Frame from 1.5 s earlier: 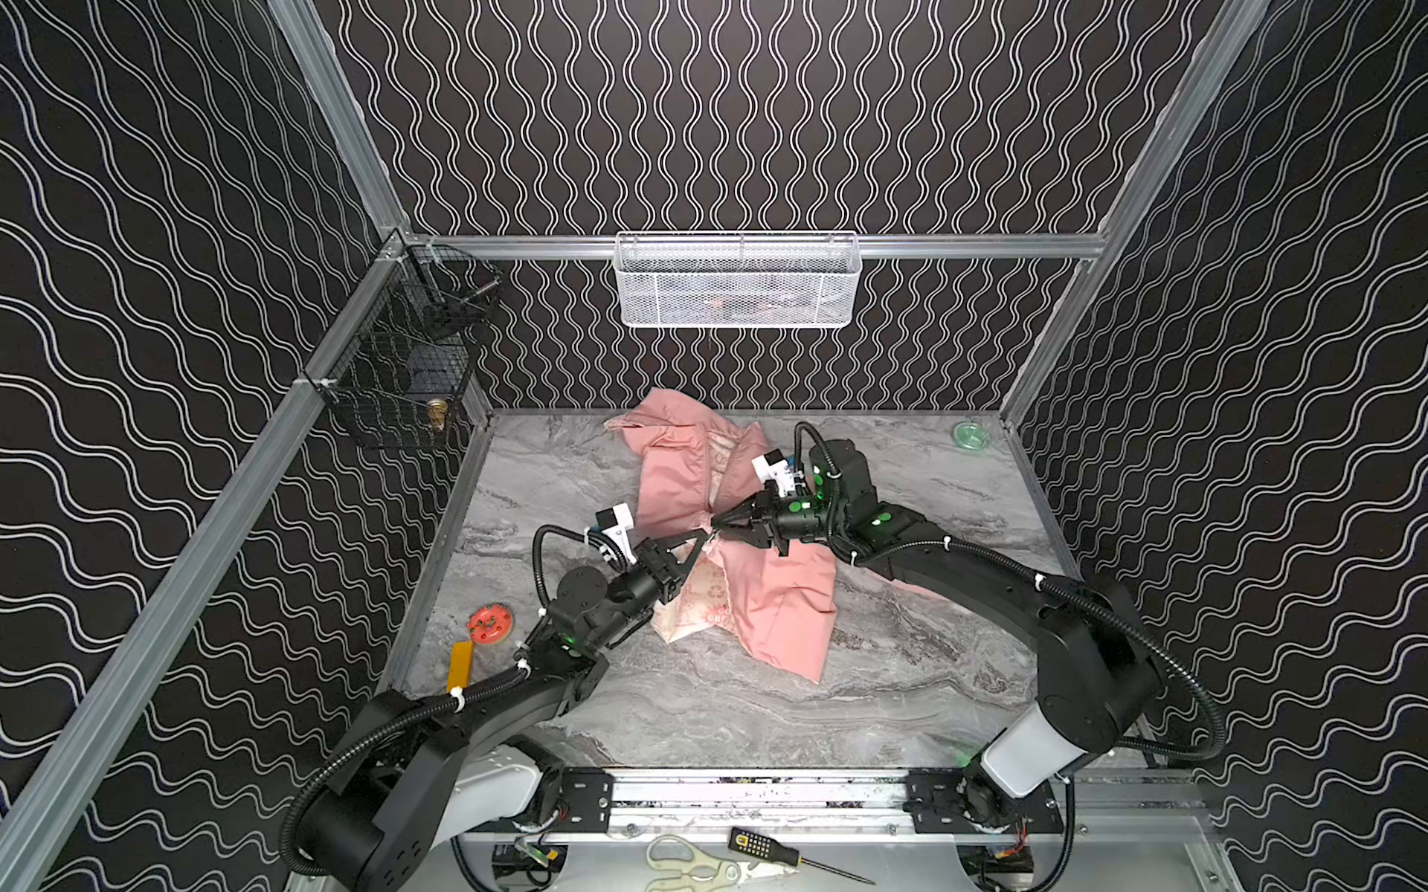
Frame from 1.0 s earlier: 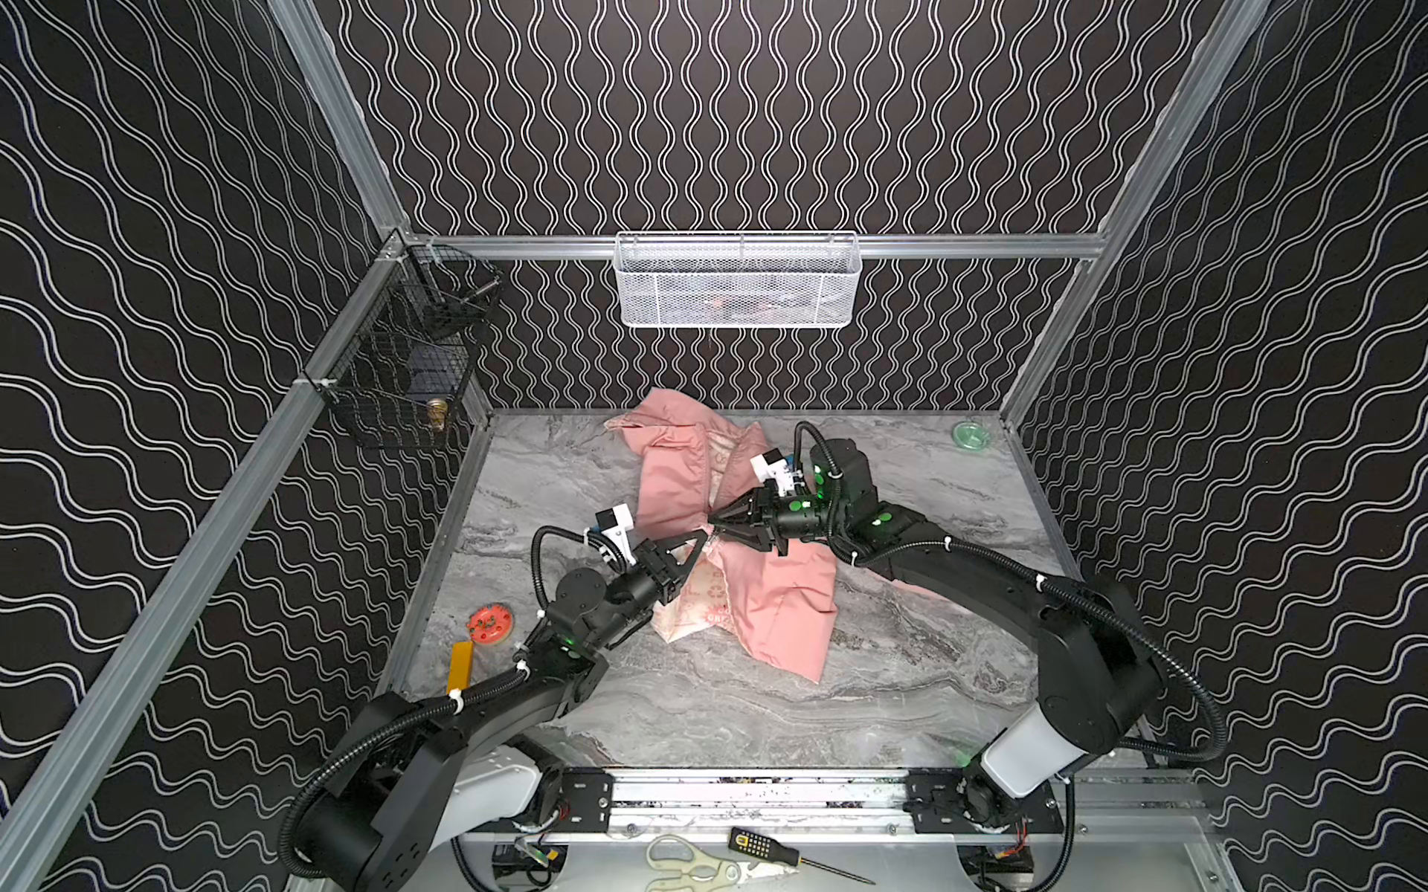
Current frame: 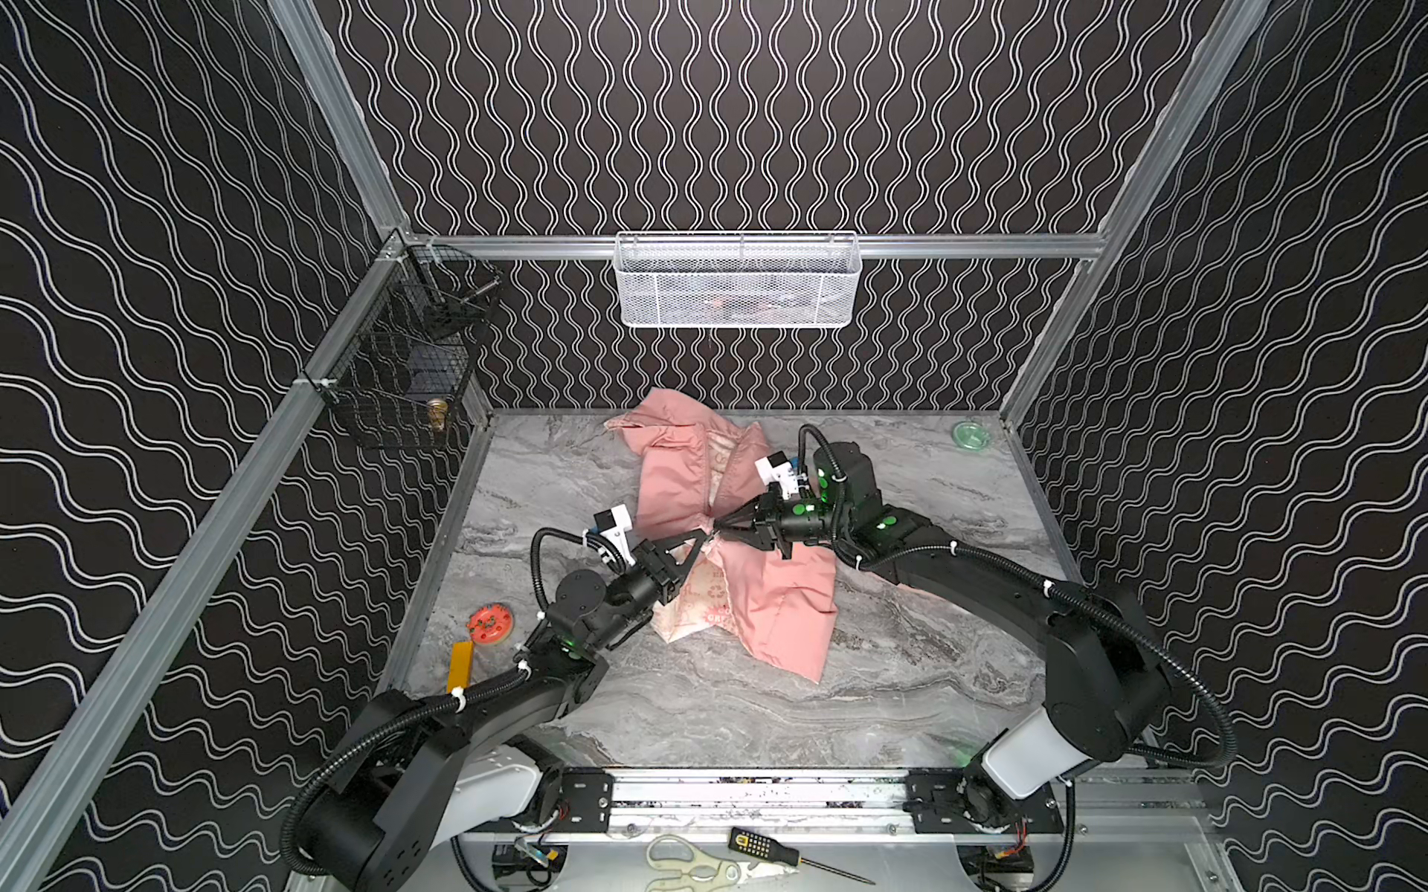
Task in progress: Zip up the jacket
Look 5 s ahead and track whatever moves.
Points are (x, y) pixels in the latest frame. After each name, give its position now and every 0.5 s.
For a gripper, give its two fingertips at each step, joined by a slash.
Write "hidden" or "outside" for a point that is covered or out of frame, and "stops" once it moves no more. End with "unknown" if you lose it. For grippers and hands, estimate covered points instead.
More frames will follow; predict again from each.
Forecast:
robot's left gripper: (703, 533)/(703, 533) (704, 538)/(704, 537) (713, 534)/(715, 526) (721, 553)/(726, 547) (720, 559)/(720, 558) (716, 557)/(722, 549) (716, 536)/(717, 533) stops
robot's right gripper: (715, 525)/(716, 525) (723, 526)/(723, 526) (724, 516)/(724, 516) (723, 515)/(723, 515) (728, 517)/(728, 518) (732, 517)/(732, 517) (730, 517)/(730, 518) (732, 517)/(732, 517) (733, 516)/(733, 516) (737, 518)/(737, 518) (754, 502)/(761, 512)

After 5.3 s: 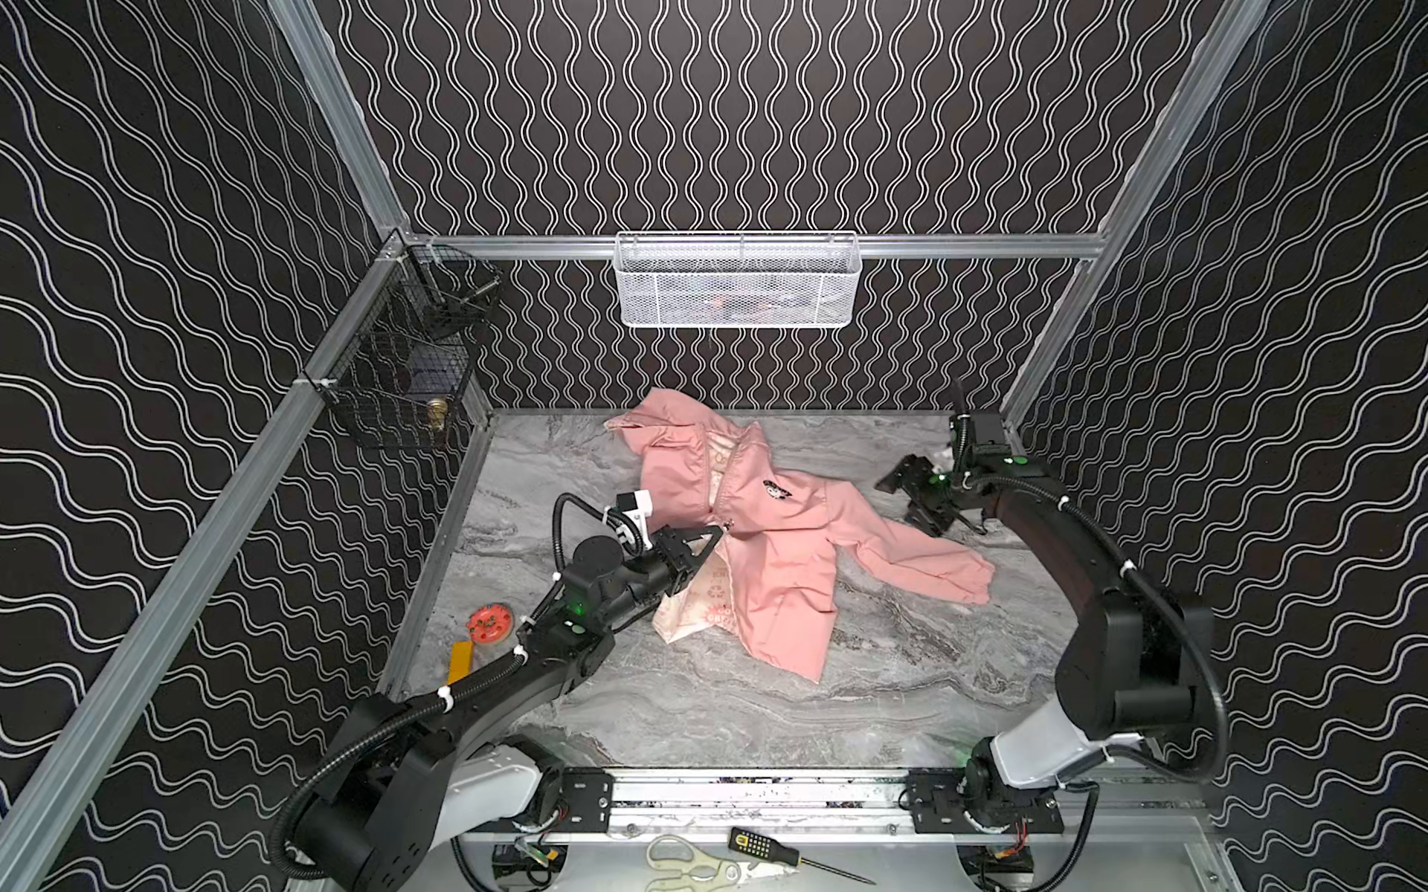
pink jacket: (761, 531) (761, 531) (747, 531) (710, 532) (703, 537) (703, 537) (703, 537) (703, 537) (703, 537) (700, 537) (690, 538)
robot's left gripper: (720, 532)/(720, 531) (708, 536)/(709, 535) (691, 520)/(692, 519) (675, 503)/(675, 501) (662, 503)/(662, 501) (663, 532)/(664, 531) (659, 539)/(660, 537) (655, 532)/(656, 531) (656, 526)/(657, 525) (657, 518)/(657, 517) (656, 508)/(656, 507)
robot's right gripper: (874, 486)/(901, 514) (935, 542)/(969, 567) (874, 568)/(902, 589) (699, 587)/(727, 595) (775, 469)/(798, 492) (751, 455)/(769, 479) (734, 453)/(742, 468) (791, 459)/(791, 460) (780, 520)/(799, 540) (772, 611)/(803, 624) (734, 630)/(745, 633)

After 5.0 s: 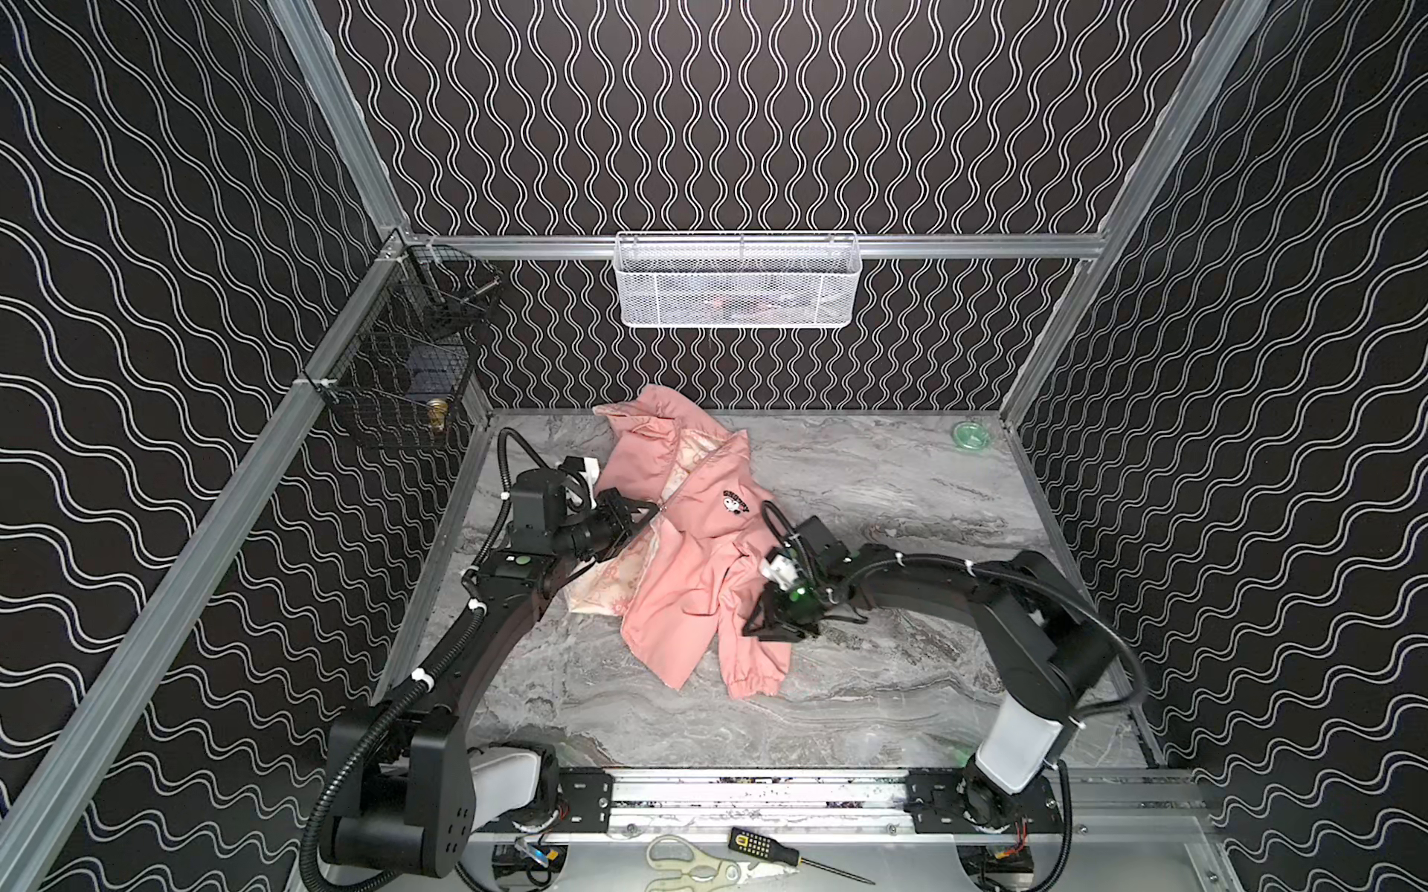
pink jacket: (692, 537) (660, 542) (668, 545) (671, 548) (673, 549) (699, 551) (733, 554) (768, 557) (764, 555) (732, 543) (730, 552)
robot's left gripper: (656, 509)/(657, 508) (644, 504)/(645, 503) (645, 508)/(646, 506) (645, 523)/(646, 522) (644, 532)/(645, 531) (646, 521)/(647, 520) (673, 491)/(674, 490) stops
robot's right gripper: (744, 633)/(755, 637) (644, 602)/(669, 604) (757, 495)/(780, 508) (740, 466)/(760, 485) (735, 466)/(740, 472) (789, 461)/(789, 461) (875, 498)/(875, 498) (867, 552)/(893, 573) (775, 629)/(805, 636) (708, 566)/(734, 572) (830, 471)/(852, 489)

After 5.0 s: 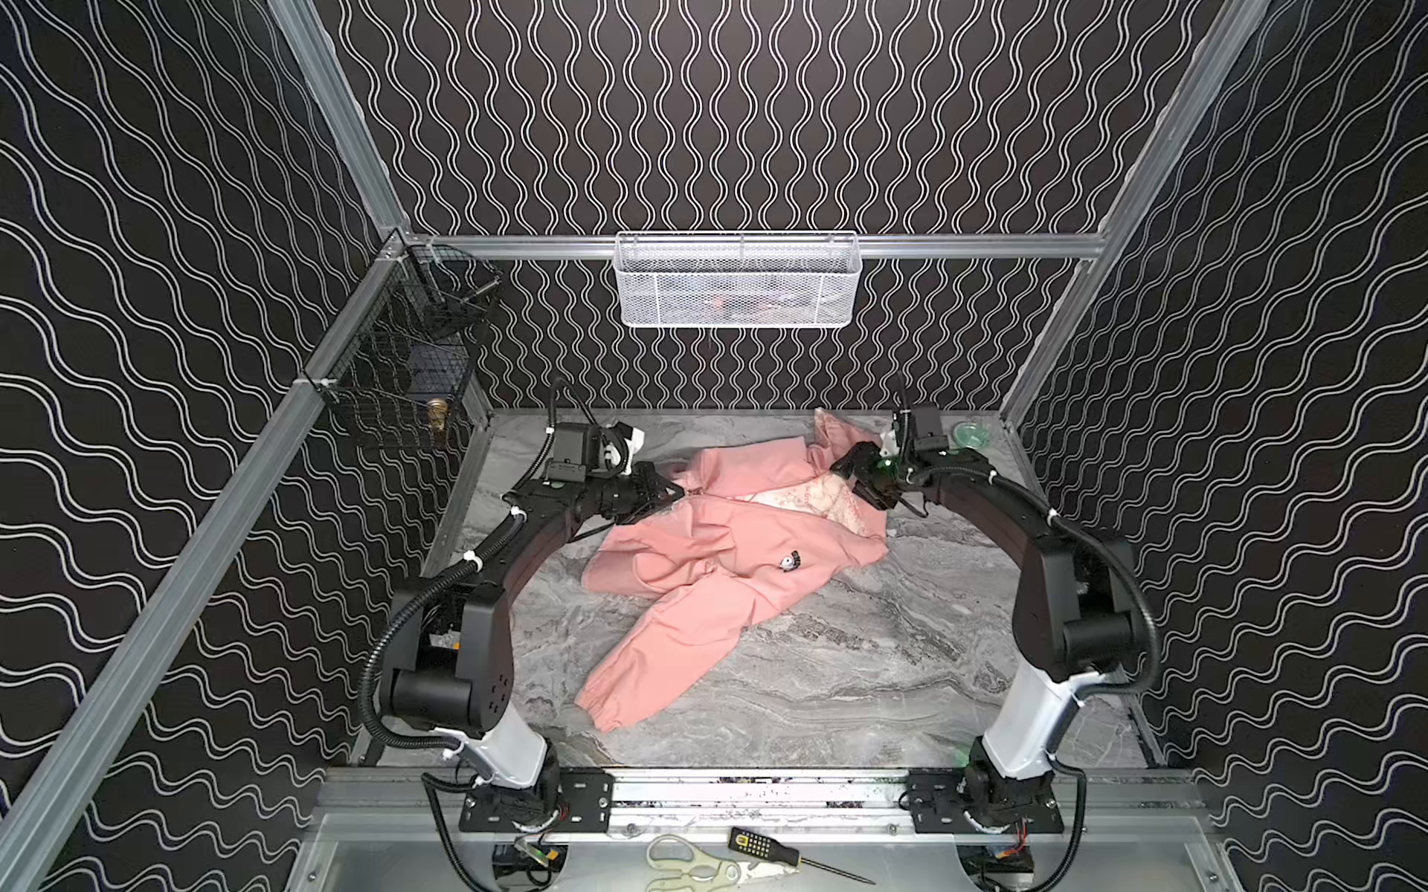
pink jacket: (730, 553) (730, 553) (729, 556) (726, 568) (727, 581) stops
robot's left gripper: (682, 493)/(683, 492) (670, 502)/(670, 501) (654, 502)/(655, 502) (631, 495)/(632, 494) (631, 496)/(632, 495) (667, 485)/(667, 484) (684, 481)/(684, 480) stops
robot's right gripper: (831, 469)/(852, 487) (827, 453)/(838, 467) (828, 447)/(828, 448) (846, 504)/(846, 504) (852, 528)/(874, 550) (753, 459)/(771, 472) (705, 478)/(716, 492) (700, 480)/(706, 492) (695, 477)/(699, 490) stops

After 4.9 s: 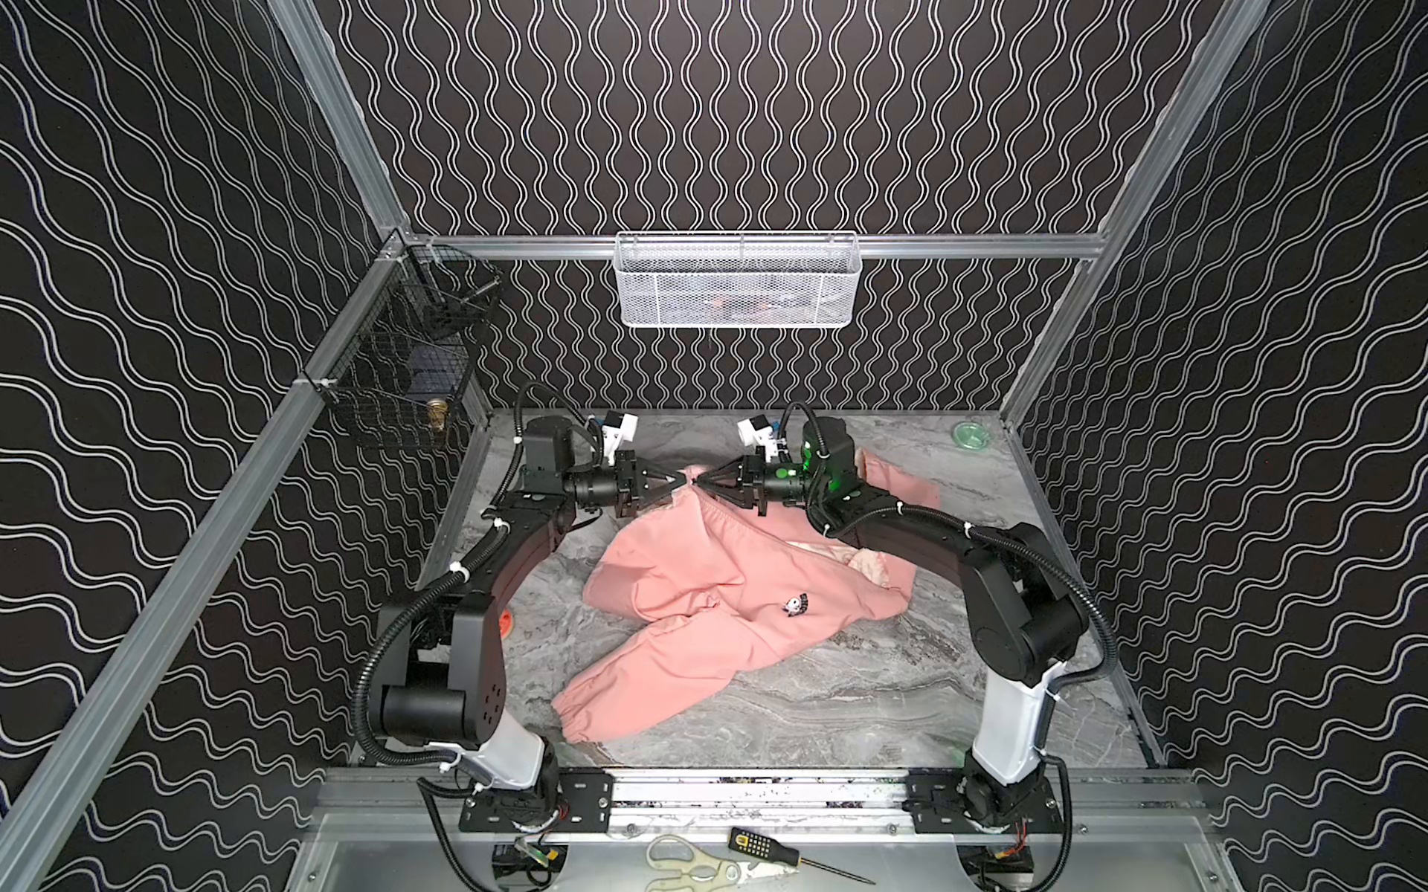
robot's left gripper: (685, 480)/(685, 479) (681, 477)/(682, 476) (671, 485)/(672, 484) (665, 485)/(667, 484) (659, 486)/(661, 485) (657, 490)/(658, 489) (653, 490)/(655, 489) (641, 495)/(643, 494) (625, 499)/(626, 499) stops
robot's right gripper: (698, 480)/(699, 481) (703, 485)/(703, 485) (717, 489)/(717, 489) (722, 488)/(722, 488) (732, 493)/(732, 493) (741, 500)/(741, 500) (751, 503)/(751, 503) (764, 502)/(764, 502) (767, 501)/(767, 501) (769, 501)/(769, 501) (788, 498)/(788, 498)

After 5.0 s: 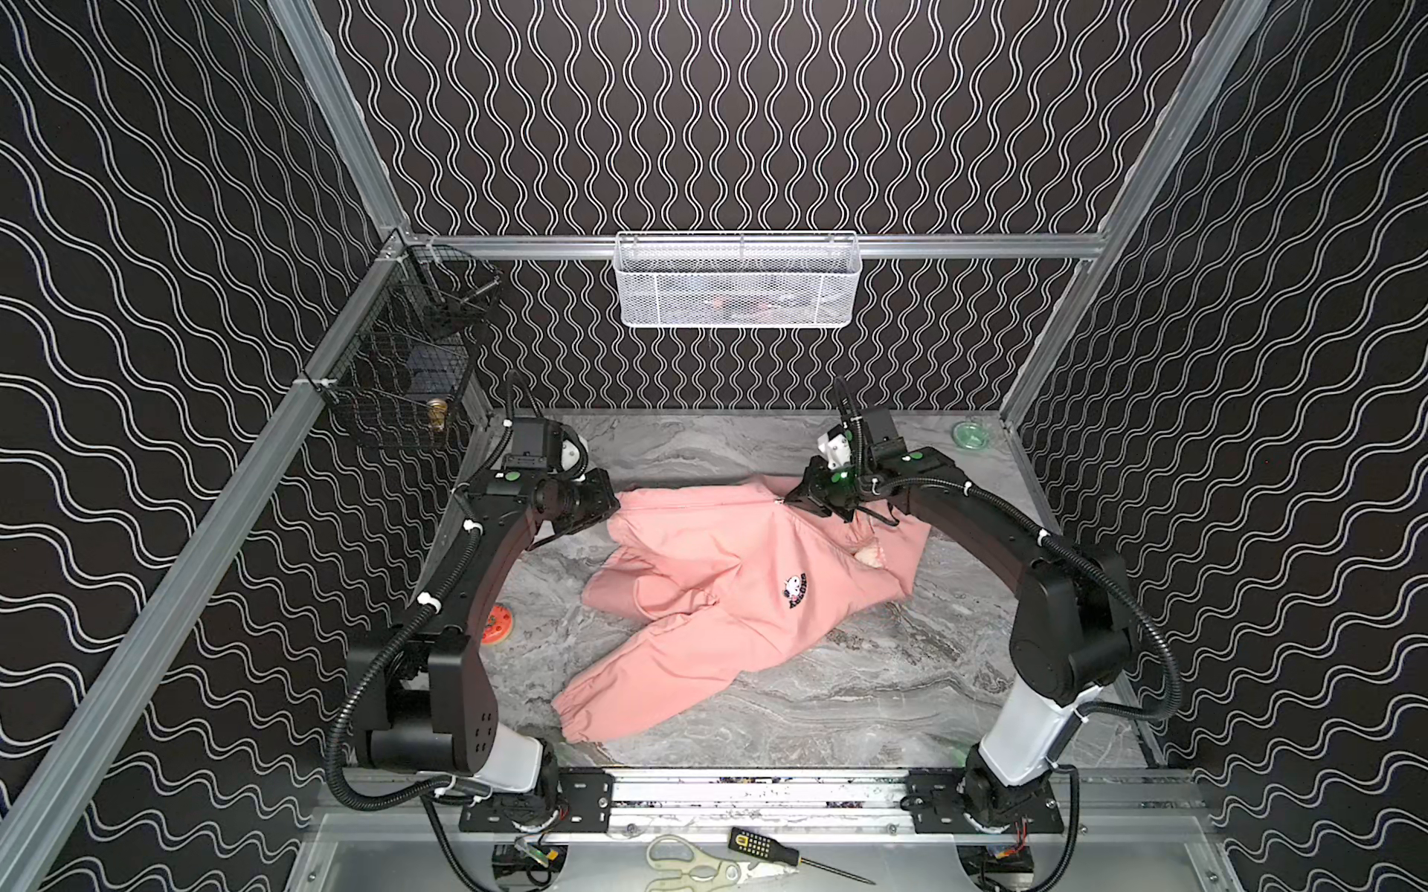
pink jacket: (734, 582) (733, 580) (730, 578) (730, 576) (730, 575) (730, 575) (730, 574) (730, 570) (730, 566) (772, 330) (759, 471)
robot's left gripper: (615, 505)/(617, 504) (613, 505)/(614, 504) (607, 504)/(608, 503) (607, 505)/(609, 504) (606, 505)/(608, 504) (605, 507)/(607, 506) (605, 508)/(607, 507) (600, 507)/(601, 506) (601, 481)/(602, 480) (575, 222)/(576, 221) (601, 472)/(602, 471)
robot's right gripper: (788, 498)/(788, 498) (808, 498)/(808, 498) (824, 495)/(824, 496) (841, 498)/(841, 498) (862, 501)/(863, 501) (879, 508)/(879, 508) (895, 509)/(895, 509) (906, 510)/(906, 510) (897, 485)/(897, 485) (953, 263)/(953, 263) (901, 459)/(901, 459)

